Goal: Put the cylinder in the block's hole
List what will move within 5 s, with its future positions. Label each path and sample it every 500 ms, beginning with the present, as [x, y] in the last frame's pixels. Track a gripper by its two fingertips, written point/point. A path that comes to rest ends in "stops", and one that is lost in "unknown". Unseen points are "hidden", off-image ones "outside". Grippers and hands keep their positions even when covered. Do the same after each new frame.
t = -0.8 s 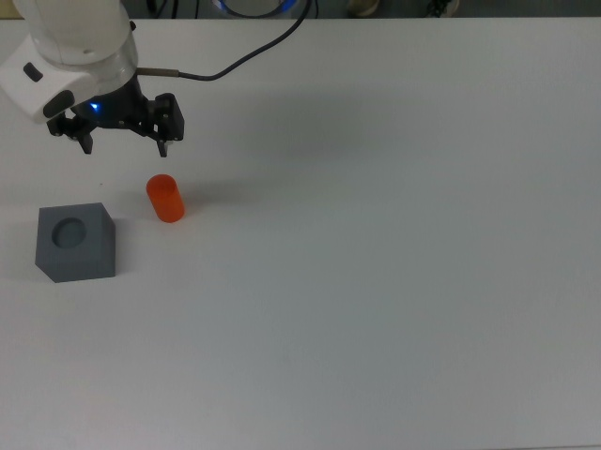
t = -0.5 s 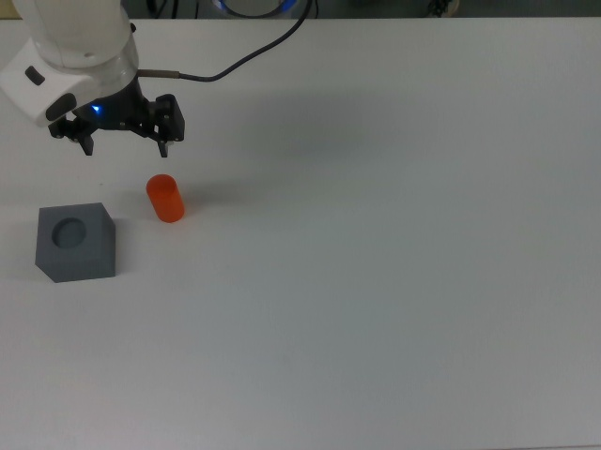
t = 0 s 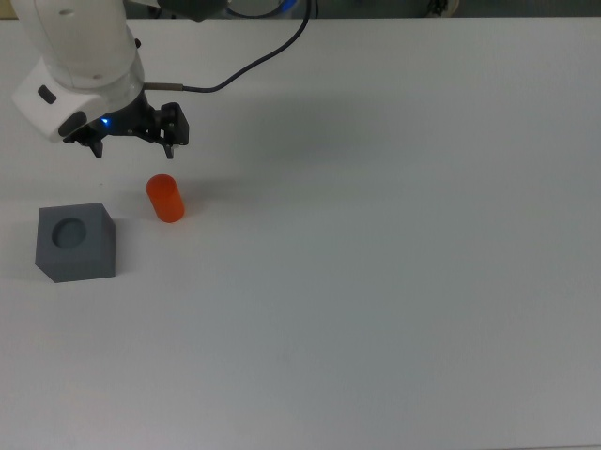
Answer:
orange cylinder: [165, 198] [165, 198] [165, 198] [167, 199] [135, 199] [79, 197] [55, 204] [55, 214] [59, 219] stops
gripper: [103, 151]/[167, 153] [115, 164]/[175, 163] [136, 187]/[193, 183] [147, 198]/[191, 195] [141, 203]/[173, 201] [53, 189]/[87, 193] [32, 196]/[66, 201] [31, 207]/[65, 212] [40, 211]/[74, 216] [14, 202]/[79, 211] [23, 149]/[91, 155]

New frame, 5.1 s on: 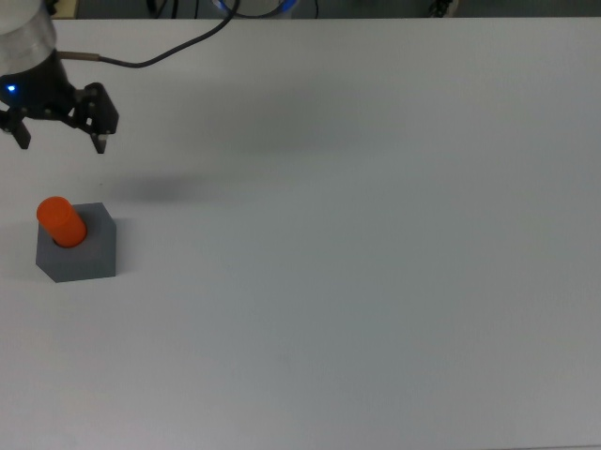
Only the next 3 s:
gripper: [30, 143]/[100, 148] [81, 149]/[151, 148] stops

